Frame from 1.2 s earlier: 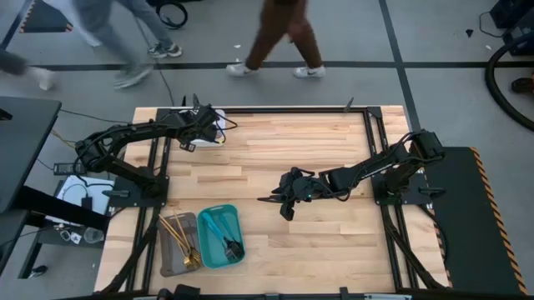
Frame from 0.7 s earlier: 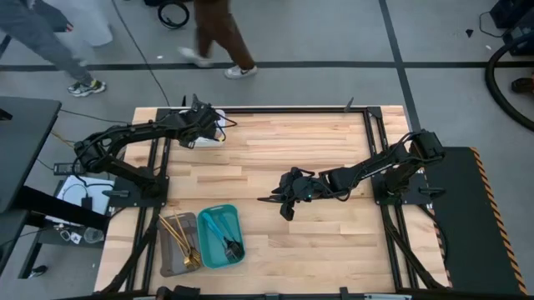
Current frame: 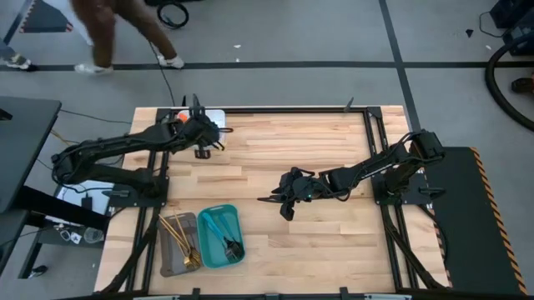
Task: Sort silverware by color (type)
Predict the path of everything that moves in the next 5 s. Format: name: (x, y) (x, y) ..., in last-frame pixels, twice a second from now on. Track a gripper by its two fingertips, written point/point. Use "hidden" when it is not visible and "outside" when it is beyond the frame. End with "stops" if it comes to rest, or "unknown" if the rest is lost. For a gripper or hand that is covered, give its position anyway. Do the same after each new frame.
robot's left gripper: (211, 124)/(212, 131) (222, 152)/(223, 160) (220, 174)/(221, 181) (218, 180)/(217, 188) (213, 185)/(212, 193) (211, 192)/(210, 200) (211, 193)/(210, 201) (207, 189)/(206, 198) stops
robot's right gripper: (271, 197)/(272, 193) (271, 195)/(272, 191) (282, 185)/(283, 180) (306, 172)/(306, 170) (330, 164)/(329, 162) (338, 154)/(338, 152) (338, 150)/(338, 148) (345, 143)/(345, 141) stops

